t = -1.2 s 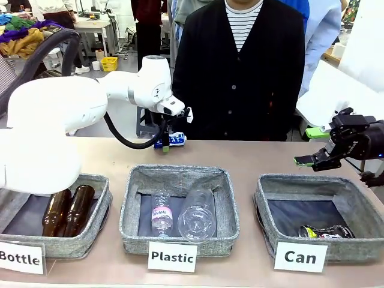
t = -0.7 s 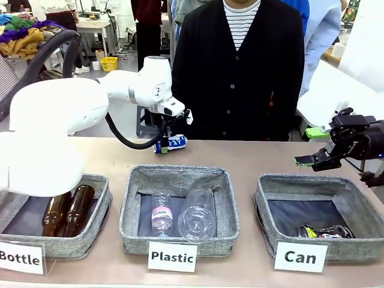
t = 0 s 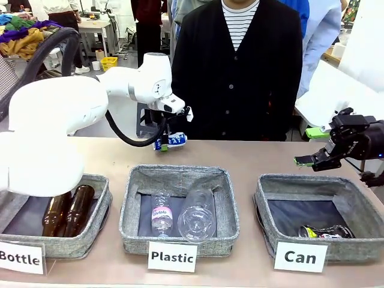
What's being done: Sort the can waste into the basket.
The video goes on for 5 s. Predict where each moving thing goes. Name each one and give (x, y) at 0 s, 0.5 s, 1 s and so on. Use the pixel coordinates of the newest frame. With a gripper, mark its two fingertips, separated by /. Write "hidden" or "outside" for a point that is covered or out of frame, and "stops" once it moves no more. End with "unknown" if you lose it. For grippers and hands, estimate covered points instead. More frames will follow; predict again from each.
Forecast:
blue and white Pocari Sweat can: (170, 141) (134, 155) (98, 168) (83, 177) (152, 168) (221, 159) (303, 168) (318, 172) (311, 197) (308, 210) (310, 210)
robot's left gripper: (164, 150)/(163, 144) (158, 120)/(157, 116) (105, 141)/(110, 138) (60, 193)/(70, 185) (87, 178)/(94, 171) (209, 175)/(209, 163) (302, 183)/(298, 170) (305, 188)/(301, 177) (313, 193)/(306, 172) (311, 195)/(303, 168) (284, 170)/(272, 149)
robot's right gripper: (293, 162)/(303, 135) (293, 162)/(303, 135) (293, 162)/(303, 135) (293, 163)/(303, 135) (299, 172)/(305, 146) (380, 192)/(368, 169) outside outside outside outside outside

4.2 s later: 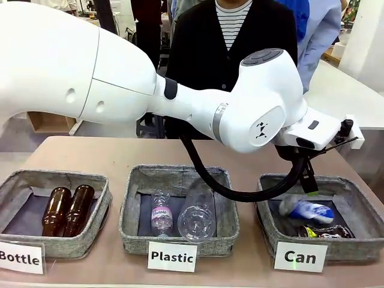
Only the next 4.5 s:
robot's left gripper: (312, 194)/(306, 174) (308, 191)/(299, 165) (265, 148)/(249, 134) (263, 146)/(248, 132) (261, 139)/(245, 129) (244, 142)/(233, 136) (181, 127)/(173, 131) (113, 184)/(109, 191) (109, 189)/(105, 198) (110, 191)/(106, 198)
robot's right gripper: outside outside outside (302, 151)/(302, 129) (306, 135)/(313, 109) (315, 142)/(322, 116) (318, 145)/(325, 118) (321, 148)/(331, 119) (325, 153)/(335, 123) (324, 152)/(334, 122)

